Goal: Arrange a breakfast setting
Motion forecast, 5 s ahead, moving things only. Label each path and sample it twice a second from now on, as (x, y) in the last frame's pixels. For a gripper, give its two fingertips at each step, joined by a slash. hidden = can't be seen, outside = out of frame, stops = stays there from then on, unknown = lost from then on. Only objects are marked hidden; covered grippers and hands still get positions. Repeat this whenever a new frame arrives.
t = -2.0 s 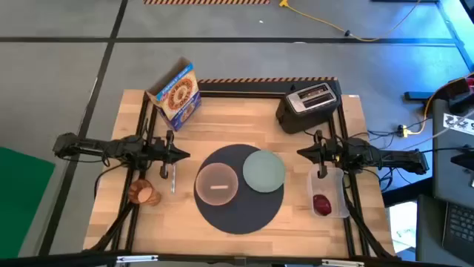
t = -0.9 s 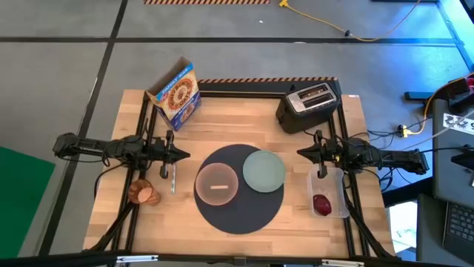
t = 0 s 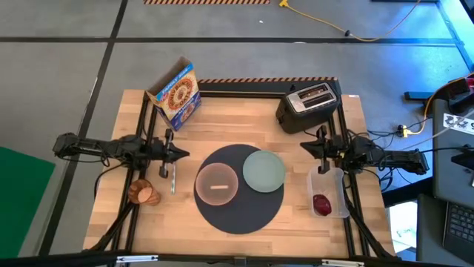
robot's left gripper: (190, 154)/(190, 154) (189, 151)/(189, 151) (186, 131)/(186, 134) (175, 123)/(179, 130) (160, 129)/(166, 133) (155, 119)/(167, 124) (153, 117)/(168, 123) (157, 121)/(173, 127) (157, 118)/(172, 123) (158, 114)/(174, 120) (163, 107)/(178, 113)
robot's right gripper: (301, 145)/(301, 145) (300, 142)/(300, 142) (300, 143)/(300, 136) (300, 136)/(303, 127) (299, 137)/(302, 128) (299, 135)/(303, 126) (296, 141)/(300, 130) stops

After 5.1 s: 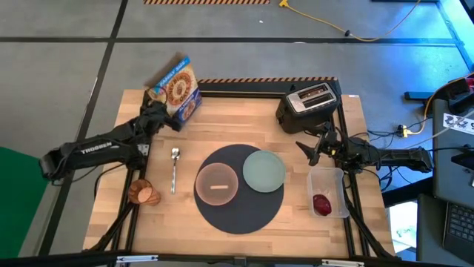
cereal box: (175, 93) (176, 91) (179, 91) (184, 93) (199, 105) (208, 112) (216, 119) (220, 123) (223, 125) (225, 127) (228, 122)
robot's left gripper: (164, 106)/(179, 113) (166, 104)/(177, 109) (170, 106)/(179, 112) (174, 105)/(181, 110) (184, 111)/(189, 118) (191, 114)/(194, 123) (195, 118)/(196, 128) (201, 126)/(201, 137) (202, 123)/(202, 134) (203, 124)/(203, 136) (201, 125)/(202, 145)
robot's right gripper: (296, 142)/(301, 128) (296, 143)/(301, 129) (298, 143)/(302, 128) (298, 144)/(300, 130) (299, 143)/(301, 127) (279, 142)/(284, 126) (263, 145)/(266, 127) (253, 145)/(253, 127) (242, 145)/(241, 126) (238, 140)/(238, 132) (246, 132)/(245, 126)

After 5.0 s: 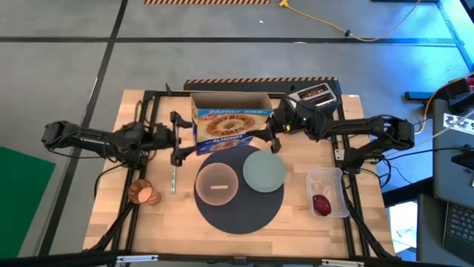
cereal box: (228, 122) (224, 124) (223, 125) (229, 130) (215, 142) (203, 148) (196, 148) (190, 150) (186, 150) stops
robot's left gripper: (201, 125)/(202, 145) (209, 129)/(210, 150) (209, 133)/(210, 146) (201, 132)/(202, 145) (183, 142)/(181, 154) (173, 140)/(172, 151) (166, 140)/(164, 151) (161, 140)/(159, 151) (158, 136)/(155, 147) (158, 134)/(153, 144) (163, 134)/(157, 143)
robot's right gripper: (246, 132)/(245, 126) (247, 132)/(245, 126) (247, 135)/(244, 125) (248, 138)/(245, 123) (269, 136)/(268, 121) (275, 132)/(276, 119) (275, 131)/(277, 118) (275, 128)/(277, 115) (275, 125)/(278, 113) stops

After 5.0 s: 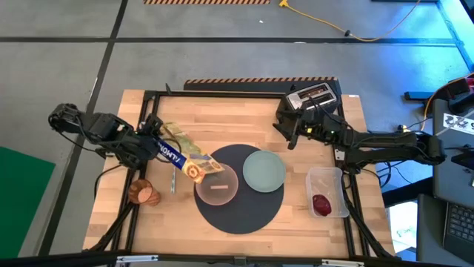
cereal box: (185, 152) (186, 150) (188, 153) (189, 156) (191, 157) (191, 157) (193, 156) stops
robot's left gripper: (163, 134)/(157, 143) (166, 131)/(160, 140) (172, 134)/(164, 141) (174, 135)/(167, 142) (176, 137)/(169, 143) stops

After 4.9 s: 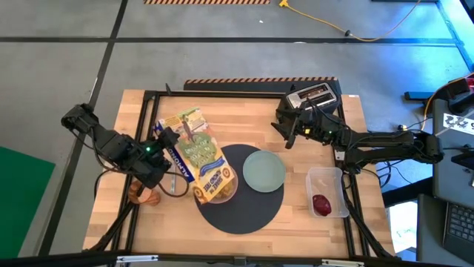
cereal box: (196, 154) (193, 156) (193, 148) (192, 152) (191, 154) (192, 155) (193, 158) (193, 161) (193, 158) (193, 151) (191, 138)
robot's left gripper: (180, 135)/(173, 140) (179, 137)/(172, 141) (180, 130)/(172, 133) (180, 132)/(172, 137) (179, 133)/(172, 138) (180, 131)/(172, 135) (178, 137)/(171, 144) (177, 140)/(169, 148) (174, 138)/(168, 146) (168, 132)/(164, 142) (162, 126)/(161, 138)

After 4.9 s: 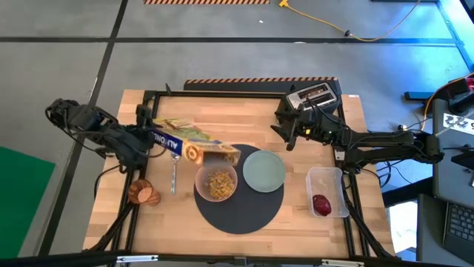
cereal box: (191, 142) (192, 122) (190, 108) (185, 98) (181, 96) (182, 99) (181, 100) (176, 100) stops
robot's left gripper: (163, 127)/(160, 139) (162, 118)/(163, 131) (171, 117)/(176, 128) (174, 117)/(182, 125) (175, 117)/(183, 123) (177, 121)/(185, 126) (176, 121)/(185, 125) (174, 121)/(182, 125) (174, 122)/(183, 126) (173, 124)/(186, 130) (174, 131)/(187, 137)
robot's right gripper: (271, 125)/(274, 114) (270, 129)/(273, 117) (270, 133)/(272, 120) (270, 134)/(271, 122) (270, 137)/(271, 124) (270, 138)/(271, 125) (269, 139)/(271, 126) stops

